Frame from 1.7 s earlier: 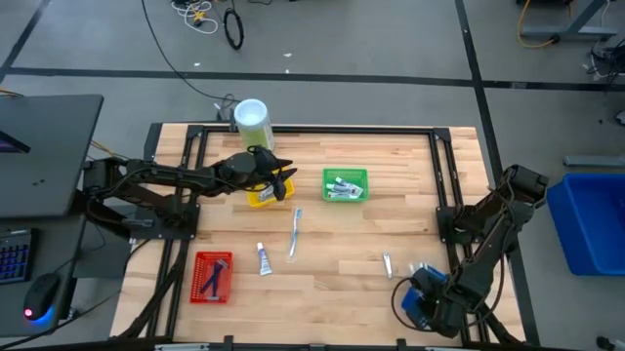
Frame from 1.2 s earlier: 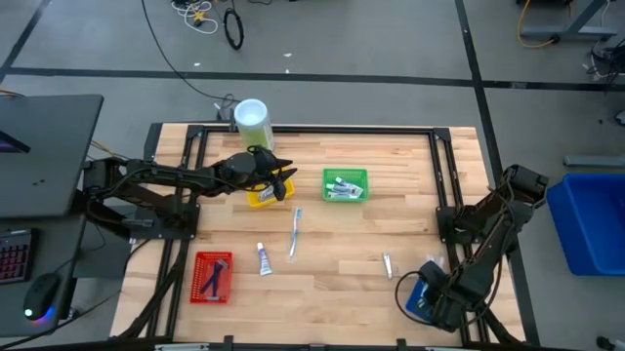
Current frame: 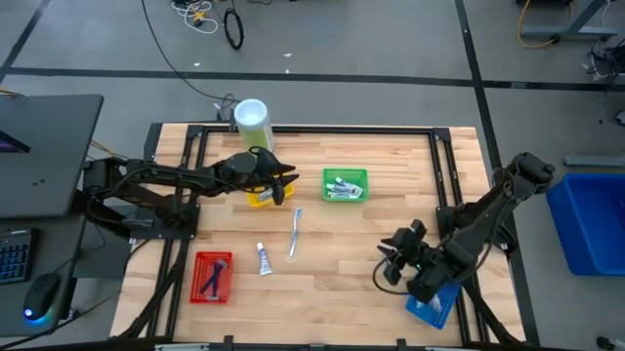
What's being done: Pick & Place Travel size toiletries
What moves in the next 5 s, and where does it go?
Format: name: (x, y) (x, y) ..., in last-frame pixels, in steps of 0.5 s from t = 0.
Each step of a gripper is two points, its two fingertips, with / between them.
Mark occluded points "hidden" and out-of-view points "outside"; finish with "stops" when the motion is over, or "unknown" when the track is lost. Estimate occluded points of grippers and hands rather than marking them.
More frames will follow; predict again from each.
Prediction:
silver nail clipper: hidden (388, 265) (388, 265) (388, 265) (388, 265) (388, 265) (388, 266) (388, 267) hidden (308, 201) (304, 198)
robot's left gripper: (295, 168)/(298, 175) (300, 187)/(302, 195) (301, 206)/(302, 214) (295, 210)/(297, 219) (295, 206)/(297, 215) (294, 203)/(297, 213) (294, 204)/(297, 212) (294, 204)/(297, 212) (295, 203)/(298, 212) (301, 205)/(302, 216) (302, 197)/(305, 211)
robot's right gripper: (378, 247)/(381, 241) (362, 237)/(367, 229) (350, 221)/(356, 211) (350, 217)/(356, 209) (359, 233)/(364, 225) (386, 255)/(394, 249) (383, 261)/(392, 256) (385, 262)/(390, 259) (357, 249)/(359, 246) (307, 209)/(308, 205) (300, 202)/(301, 198)

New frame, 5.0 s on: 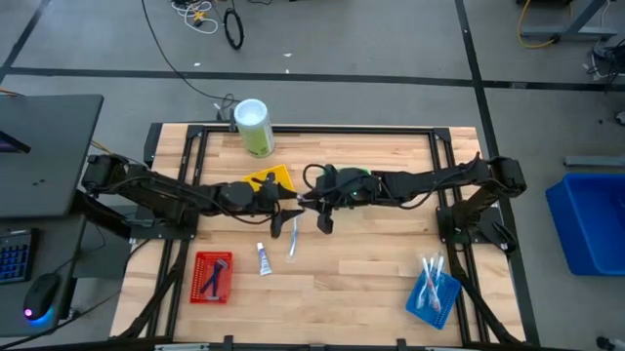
silver nail clipper: (304, 198) (303, 198) (302, 198) (284, 181) (271, 185) stops
robot's left gripper: (302, 196)/(305, 211) (305, 201)/(305, 212) (305, 204)/(305, 208) (290, 187)/(291, 190) (263, 186)/(265, 190) (262, 184)/(266, 190) (284, 182)/(287, 189) (292, 207)/(293, 214) (273, 244)/(270, 254) (266, 245)/(258, 258) (269, 252)/(259, 264)
robot's right gripper: (300, 203)/(301, 198) (296, 201)/(297, 196) (297, 199)/(297, 194) (316, 196)/(321, 186) (321, 203)/(327, 191) (320, 202)/(326, 192) (320, 209)/(325, 197) (320, 222)/(325, 208) (321, 225)/(324, 213) (321, 228)/(324, 217) (320, 232)/(323, 221)

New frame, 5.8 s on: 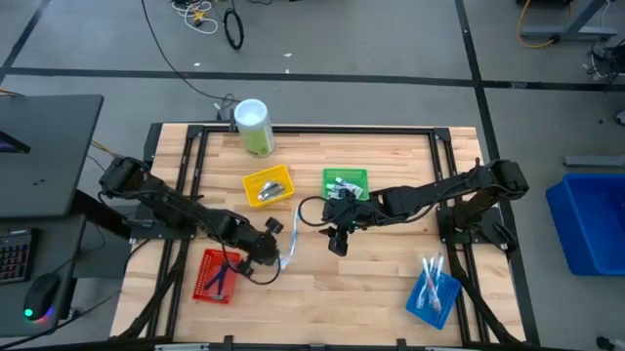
small toothpaste tube: (276, 258) (307, 214) (326, 186) (340, 181) stops
robot's left gripper: (277, 252)/(274, 256) (303, 213)/(302, 218) (319, 184)/(320, 189) (339, 181)/(340, 185) (337, 178)/(338, 187) (307, 162)/(311, 172) (262, 162)/(268, 170) stops
robot's right gripper: (320, 232)/(323, 221) (342, 233)/(346, 223) (359, 231)/(364, 221) (355, 230)/(360, 220) (355, 231)/(361, 222) (340, 233)/(345, 224) (310, 224)/(315, 214) (294, 248)/(289, 233) (295, 240)/(290, 227) (298, 241)/(294, 234) (297, 237)/(297, 235)

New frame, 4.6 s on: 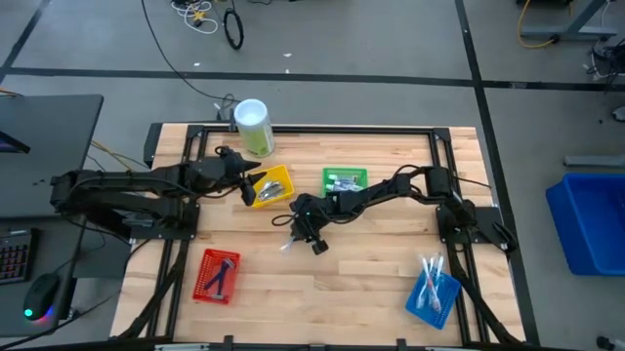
wrapped blue and white toothbrush: (301, 232) (308, 227) (339, 239) (380, 267) (412, 287) (433, 279) (431, 281) stops
robot's left gripper: (261, 164)/(267, 173) (261, 164)/(266, 173) (261, 164)/(266, 173) (260, 164)/(265, 172) (258, 162)/(265, 169) (259, 149)/(266, 156) stops
robot's right gripper: (297, 240)/(295, 235) (296, 235)/(295, 233) (325, 230)/(326, 227) (374, 259)/(376, 257) (407, 285)/(409, 284) (433, 274)/(436, 273) (429, 274)/(432, 273) (430, 276)/(438, 274) (441, 285)/(450, 282) (449, 291)/(453, 290) (435, 303)/(435, 303)

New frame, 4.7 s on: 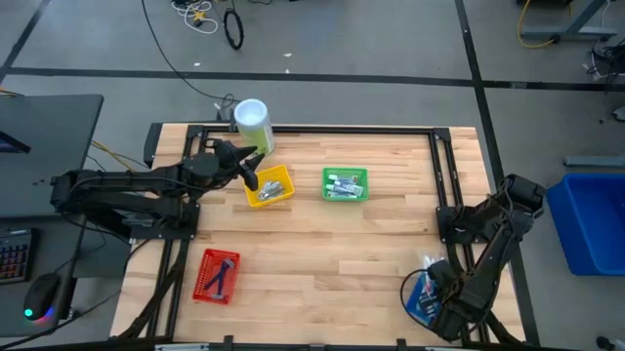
robot's left gripper: (257, 147)/(265, 154) (257, 147)/(265, 154) (257, 147)/(265, 154) (257, 147)/(265, 154) (258, 147)/(265, 155) (263, 158)/(268, 168) (241, 156)/(245, 166) (234, 162)/(237, 173) (223, 165)/(226, 176) (234, 172)/(236, 183) (244, 181)/(245, 191)
robot's right gripper: (446, 294)/(448, 293) (434, 302)/(434, 302) (432, 292)/(432, 292) (436, 294)/(438, 293) (402, 261)/(404, 260) (389, 215)/(390, 212) (395, 198)/(395, 196) (393, 203)/(393, 201) (403, 198)/(403, 196) (395, 199)/(395, 197) (393, 198)/(393, 196)

